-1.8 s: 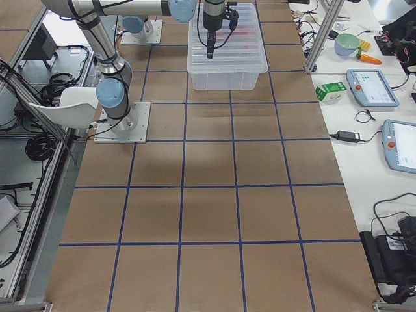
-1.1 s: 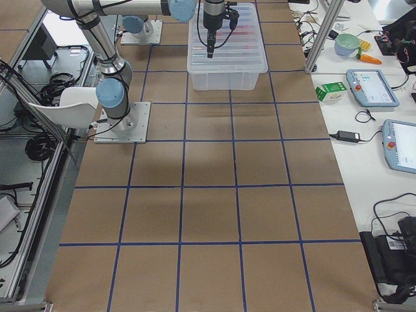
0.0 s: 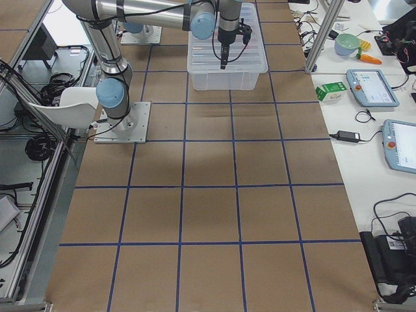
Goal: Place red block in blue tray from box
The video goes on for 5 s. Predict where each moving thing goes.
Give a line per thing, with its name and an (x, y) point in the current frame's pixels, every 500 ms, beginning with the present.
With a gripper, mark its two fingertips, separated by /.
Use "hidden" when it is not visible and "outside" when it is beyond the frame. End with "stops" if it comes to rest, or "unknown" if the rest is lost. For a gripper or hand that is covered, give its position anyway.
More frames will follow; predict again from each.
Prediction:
clear plastic box lid: (227, 36) (227, 36) (227, 36) (227, 36) (227, 36) (227, 37) (227, 39) (227, 42) (228, 47) (228, 52) (229, 56)
robot's right gripper: (224, 55)/(223, 69) (232, 64)/(232, 77) (233, 68)/(233, 80) (234, 68)/(234, 81) (235, 69)/(236, 81) (236, 71)/(236, 83) (236, 72)/(237, 85) (238, 76)/(239, 89) (240, 82)/(241, 95) (240, 88)/(242, 101) (240, 93)/(243, 108)

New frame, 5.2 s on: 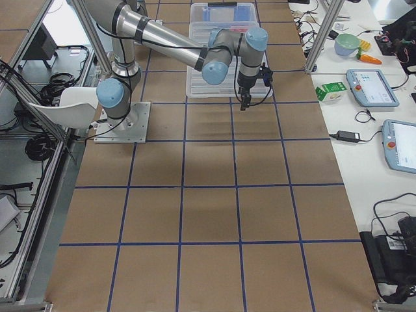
robot's left gripper: outside outside outside/(219, 2) (218, 14)/(220, 22) (217, 19)/(218, 27) (216, 21)/(218, 29) (216, 22)/(218, 30) (215, 24)/(218, 32) (214, 27)/(217, 35) (214, 30)/(217, 37) (214, 33)/(216, 37)
robot's right gripper: (241, 95)/(243, 110) (241, 96)/(243, 111) (241, 96)/(244, 110) (242, 87)/(244, 101) (233, 69)/(234, 84) (231, 65)/(232, 79) (230, 64)/(231, 77) (229, 60)/(230, 74) stops

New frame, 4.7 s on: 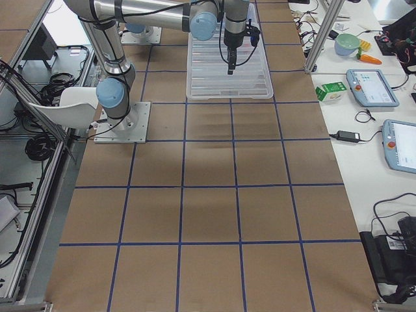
robot's left gripper: (214, 30)/(217, 37) (215, 33)/(216, 36) (219, 24)/(220, 27) (217, 9)/(219, 12) outside/(218, 1) outside outside outside/(222, 2) (222, 7)/(221, 9) outside/(223, 3) outside
robot's right gripper: (230, 61)/(230, 74) (230, 61)/(230, 74) (230, 61)/(231, 74) (230, 61)/(231, 74) (230, 61)/(231, 74) (231, 64)/(232, 78) (236, 79)/(238, 93) (235, 93)/(239, 109) (235, 102)/(239, 118) (233, 101)/(236, 117) (233, 102)/(235, 119)

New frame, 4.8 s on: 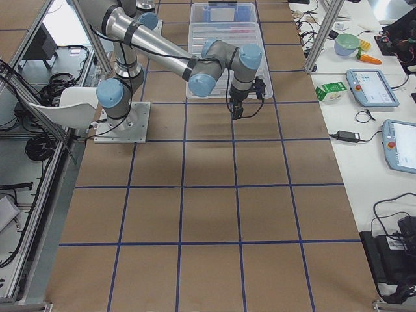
clear plastic box lid: (229, 59) (228, 55) (228, 51) (227, 46) (227, 40) (227, 37) stops
robot's right gripper: (232, 103)/(235, 119) (233, 99)/(235, 115) (233, 93)/(235, 108) (233, 86)/(234, 101) (233, 80)/(233, 94) (232, 76)/(232, 89) (232, 73)/(231, 87) (236, 68)/(235, 82) (228, 52)/(227, 66) (218, 46)/(217, 59) (217, 46)/(216, 59)

